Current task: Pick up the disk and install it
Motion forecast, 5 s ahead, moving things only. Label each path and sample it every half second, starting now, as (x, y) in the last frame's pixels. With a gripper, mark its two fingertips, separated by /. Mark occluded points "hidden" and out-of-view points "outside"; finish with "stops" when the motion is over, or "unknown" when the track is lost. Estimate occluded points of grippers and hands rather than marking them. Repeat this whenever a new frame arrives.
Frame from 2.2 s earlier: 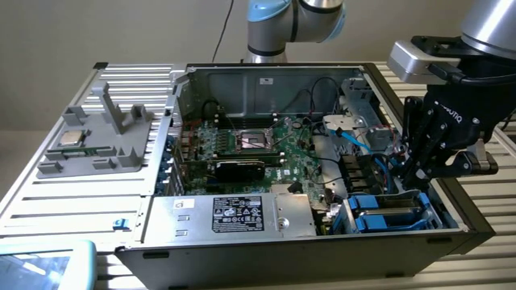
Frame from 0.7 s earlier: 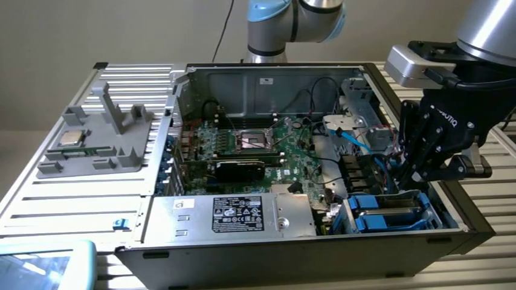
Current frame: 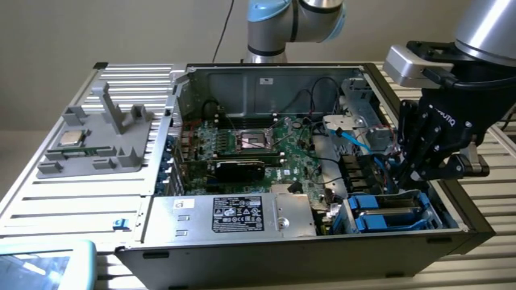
black power connector with colored wires: (402, 184) (402, 186) (401, 187) (401, 188) (400, 189) (399, 190) (399, 190) stops
gripper: (403, 180)/(405, 184) (402, 181)/(404, 185) (402, 183)/(404, 187) (402, 186)/(404, 190) (402, 187)/(404, 191) (399, 187)/(402, 191) (398, 187)/(400, 191) (397, 188)/(399, 192) stops

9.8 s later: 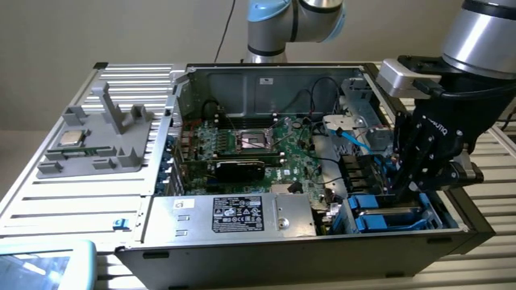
gripper: (399, 188)/(405, 196) (405, 183)/(412, 192) (412, 181)/(418, 190) (418, 176)/(426, 185) (420, 170)/(428, 178) (420, 170)/(428, 178) (420, 170)/(428, 178) (420, 170)/(428, 178) (416, 168)/(423, 176) (406, 163)/(413, 170) (401, 156)/(408, 164)

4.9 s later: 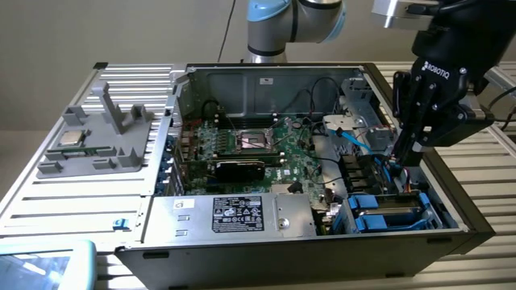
gripper: (402, 156)/(408, 163) (398, 156)/(404, 163) (394, 159)/(400, 166) (392, 161)/(398, 168) (389, 162)/(394, 168) (388, 162)/(393, 169) (386, 164)/(392, 171) stops

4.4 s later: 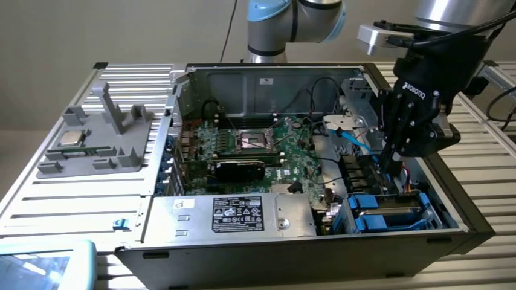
gripper: (386, 167)/(388, 170) (387, 167)/(389, 170) (387, 168)/(389, 170) (387, 168)/(389, 170) (387, 168)/(389, 170) (386, 168)/(388, 171) (387, 171)/(389, 174) (392, 180)/(394, 183) (392, 184)/(394, 188) stops

